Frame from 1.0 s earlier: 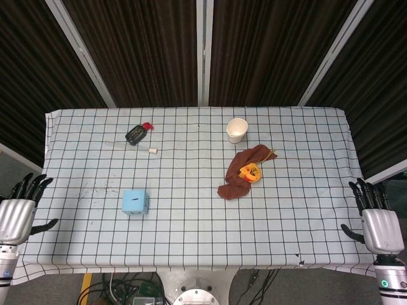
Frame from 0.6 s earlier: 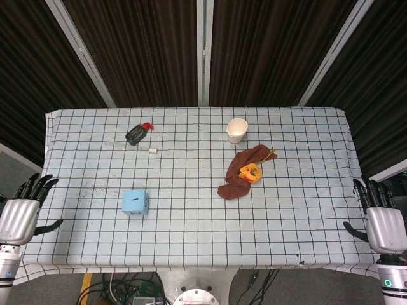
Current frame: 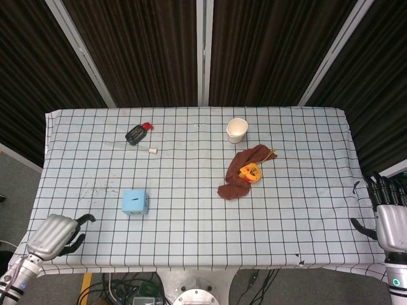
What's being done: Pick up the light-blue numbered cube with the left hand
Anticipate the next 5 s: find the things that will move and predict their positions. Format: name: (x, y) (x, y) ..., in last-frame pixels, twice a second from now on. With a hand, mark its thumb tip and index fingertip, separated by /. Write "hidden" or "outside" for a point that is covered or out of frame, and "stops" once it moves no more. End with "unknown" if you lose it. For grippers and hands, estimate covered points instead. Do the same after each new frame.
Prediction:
light-blue numbered cube: (135, 202) (135, 202) (135, 202) (135, 200) (134, 197) (135, 192) (133, 189) (126, 186) (120, 184) stops
left hand: (84, 235)/(94, 220) (108, 245)/(122, 230) (128, 238)/(142, 224) (133, 225)/(143, 215) (136, 215)/(146, 206) (139, 201)/(149, 193) (135, 187)/(144, 177) (121, 179)/(127, 168) (110, 178)/(116, 166) (97, 173)/(101, 154) (80, 166)/(79, 137)
right hand: (352, 219)/(364, 176) (354, 218)/(369, 175) (357, 217)/(373, 175) (359, 216)/(376, 175) (359, 216)/(376, 175) (359, 217)/(376, 175) (359, 217)/(375, 175) (357, 217)/(373, 175) (355, 216)/(372, 175) (356, 216)/(373, 174) (359, 216)/(376, 174)

